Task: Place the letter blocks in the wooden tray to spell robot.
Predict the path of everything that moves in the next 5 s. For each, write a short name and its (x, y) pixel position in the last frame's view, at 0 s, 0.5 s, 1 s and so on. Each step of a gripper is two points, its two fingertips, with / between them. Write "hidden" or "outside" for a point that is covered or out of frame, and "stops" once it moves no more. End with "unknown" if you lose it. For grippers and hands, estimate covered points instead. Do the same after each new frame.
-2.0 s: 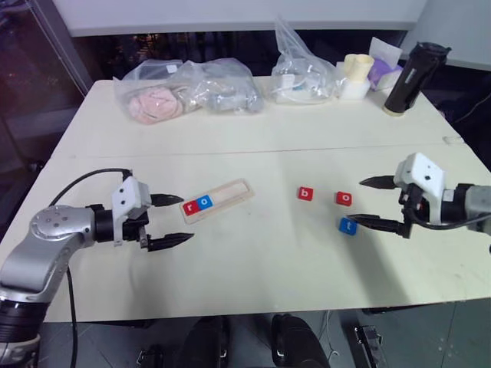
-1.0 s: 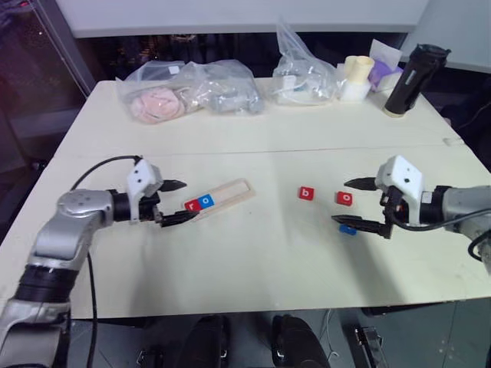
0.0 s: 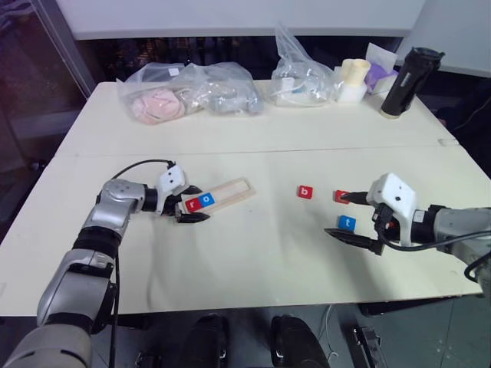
wooden tray: (218, 199) (222, 200) (242, 212) (270, 227) (274, 234) (278, 240) (277, 239) (277, 239) (277, 238) (278, 238) (271, 238)
red letter r block: (193, 205) (198, 204) (221, 212) (248, 225) (252, 233) (255, 239) (255, 238) (254, 237) (254, 236) (254, 236) (246, 237)
blue letter o block: (206, 200) (212, 199) (237, 209) (265, 225) (269, 232) (273, 238) (272, 237) (271, 236) (271, 235) (271, 235) (263, 235)
left gripper: (203, 191)/(210, 217) (204, 192)/(212, 216) (225, 201)/(230, 226) (254, 215)/(257, 242) (258, 222)/(262, 250) (261, 228)/(266, 257) (259, 219)/(266, 249) (258, 209)/(267, 240) (252, 192)/(263, 223) (219, 185)/(232, 215) (208, 185)/(222, 216)
right gripper: (339, 197)/(323, 229) (337, 197)/(321, 230) (335, 197)/(320, 230) (331, 199)/(317, 232) (329, 203)/(316, 235) (328, 205)/(315, 238) (324, 199)/(310, 231) (321, 193)/(306, 224) (315, 182)/(295, 207) (316, 177)/(296, 190) (311, 183)/(289, 189)

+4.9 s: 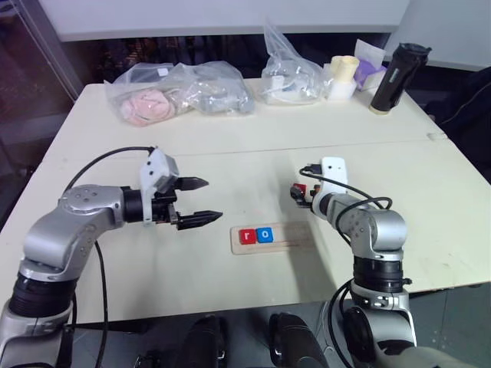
red letter b block: (298, 189) (292, 189) (296, 186) (326, 198) (352, 247) (354, 245) (353, 245) (353, 245) (352, 245) (350, 246) (341, 242)
left gripper: (209, 183)/(223, 214) (204, 190)/(216, 224) (205, 189)/(216, 223) (214, 187)/(225, 221) (219, 186)/(228, 221) (219, 188)/(227, 222) (216, 195)/(223, 230) (219, 203)/(221, 242) (218, 205)/(220, 244) (216, 206)/(219, 245) (215, 207)/(219, 246)
right gripper: (313, 182)/(291, 189) (305, 185)/(282, 191) (302, 182)/(288, 191) (333, 193)/(320, 203) (358, 239)/(346, 252) (358, 237)/(348, 250) (358, 226)/(344, 243) (364, 224)/(353, 255) (358, 229)/(352, 263) (351, 236)/(349, 262) (343, 233)/(340, 251)

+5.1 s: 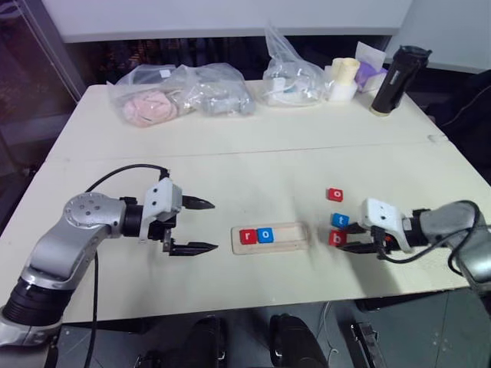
red letter b block: (338, 238) (297, 237) (284, 235) (278, 235) stops
right gripper: (340, 229)/(336, 248) (296, 227)/(298, 246) (282, 226)/(284, 243) (275, 225)/(277, 244) (274, 224)/(277, 246) (273, 221)/(278, 250) (277, 217)/(281, 249) (302, 204)/(296, 230) (327, 192)/(312, 210) (339, 184)/(318, 198) (336, 188)/(320, 197)

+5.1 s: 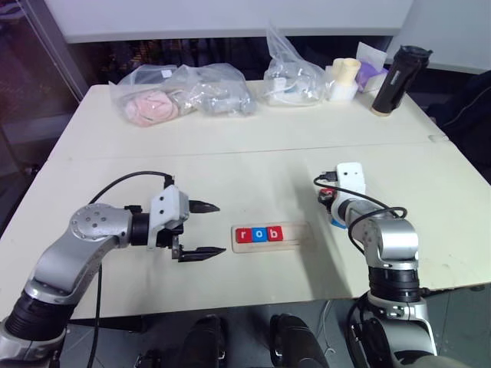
red letter o block: (328, 194) (369, 216) (361, 237) (354, 242) (355, 244) (355, 244) (355, 244) (347, 242) (312, 234) (295, 232) (293, 233)
left gripper: (220, 209)/(226, 249) (224, 207)/(229, 247) (229, 210)/(233, 249) (230, 211)/(234, 250) (231, 209)/(235, 248) (229, 208)/(233, 248) (227, 207)/(231, 247) stops
right gripper: (335, 189)/(320, 197) (375, 212)/(361, 219) (368, 232)/(353, 241) (360, 234)/(342, 249) (357, 231)/(343, 264) (355, 233)/(346, 260) (354, 234)/(350, 256) (346, 234)/(346, 251) (310, 225)/(312, 243) (292, 223)/(294, 241) (290, 224)/(292, 241)

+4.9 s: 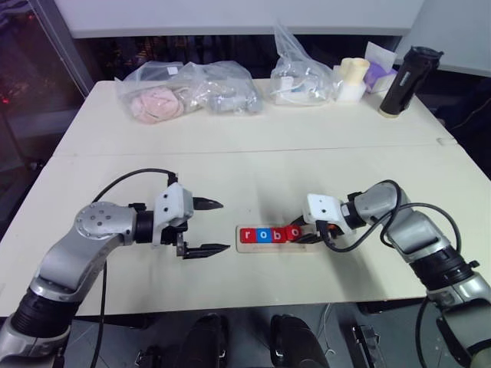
right gripper: (290, 224)/(292, 241) (290, 224)/(292, 241) (292, 225)/(294, 243) (294, 221)/(295, 244) (296, 216)/(297, 245) (296, 210)/(297, 243) (302, 209)/(304, 243) (301, 202)/(302, 234) (319, 199)/(314, 229) (337, 197)/(326, 225) (353, 194)/(337, 209)

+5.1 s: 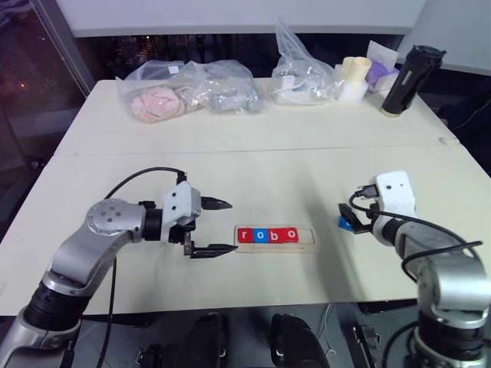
blue letter t block: (347, 223) (344, 221) (340, 219) (346, 230) (351, 240) (351, 237) (355, 240) (354, 240) (351, 241) (330, 238) (308, 234)
right gripper: (355, 193)/(339, 204) (353, 208)/(334, 215) (346, 212)/(327, 219) (352, 225)/(337, 234) (358, 235)/(343, 245) (356, 227)/(339, 241) (352, 218)/(341, 248) (354, 226)/(349, 249) (353, 233)/(351, 250) (330, 229)/(330, 247) (307, 225)/(308, 244)

